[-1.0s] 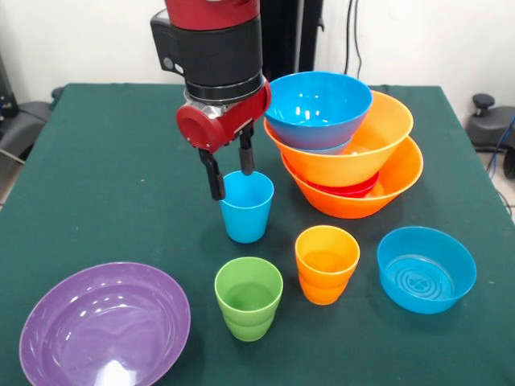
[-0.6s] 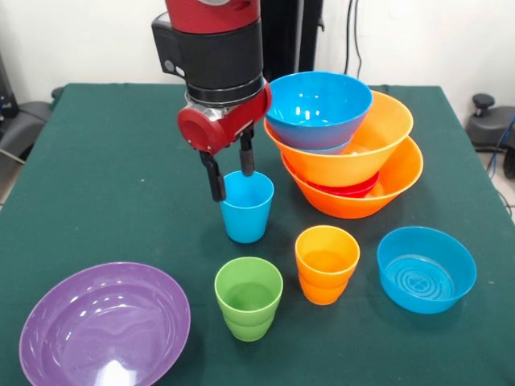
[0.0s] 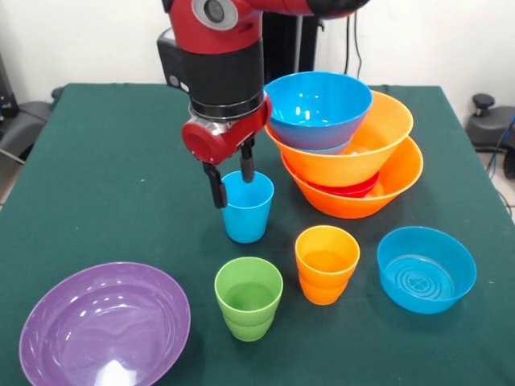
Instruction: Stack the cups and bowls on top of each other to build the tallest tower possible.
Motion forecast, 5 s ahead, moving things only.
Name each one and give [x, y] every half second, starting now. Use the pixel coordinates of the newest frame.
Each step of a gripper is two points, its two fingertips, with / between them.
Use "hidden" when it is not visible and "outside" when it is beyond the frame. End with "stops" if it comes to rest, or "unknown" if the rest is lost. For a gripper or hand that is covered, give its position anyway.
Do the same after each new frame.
blue plastic cup: [245, 207] [245, 207] [245, 207] [245, 207] [245, 207] [248, 206] [256, 203] [254, 196] [236, 175] [207, 108] [241, 41]
robot gripper: [221, 206]/[249, 180] [217, 214]/[244, 188] [210, 222]/[236, 197] [208, 228]/[234, 203] [215, 232]/[240, 207] [225, 232]/[244, 212] [240, 228]/[246, 220] [238, 223]/[245, 214] [216, 202]/[224, 193] [187, 133]/[195, 125] [225, 67]/[232, 59]

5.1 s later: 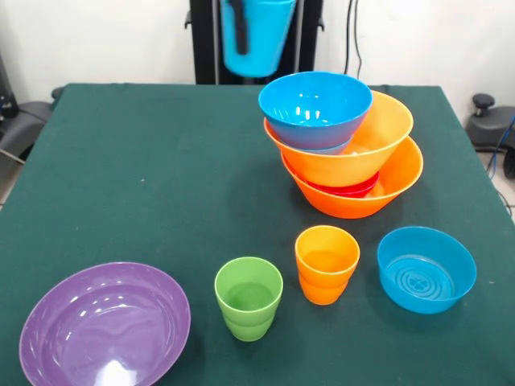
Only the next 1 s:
blue plastic cup: [257, 28] [307, 7] [311, 14]
robot gripper: [242, 54]/[249, 47] [297, 33]/[301, 26] [300, 40]/[305, 33]

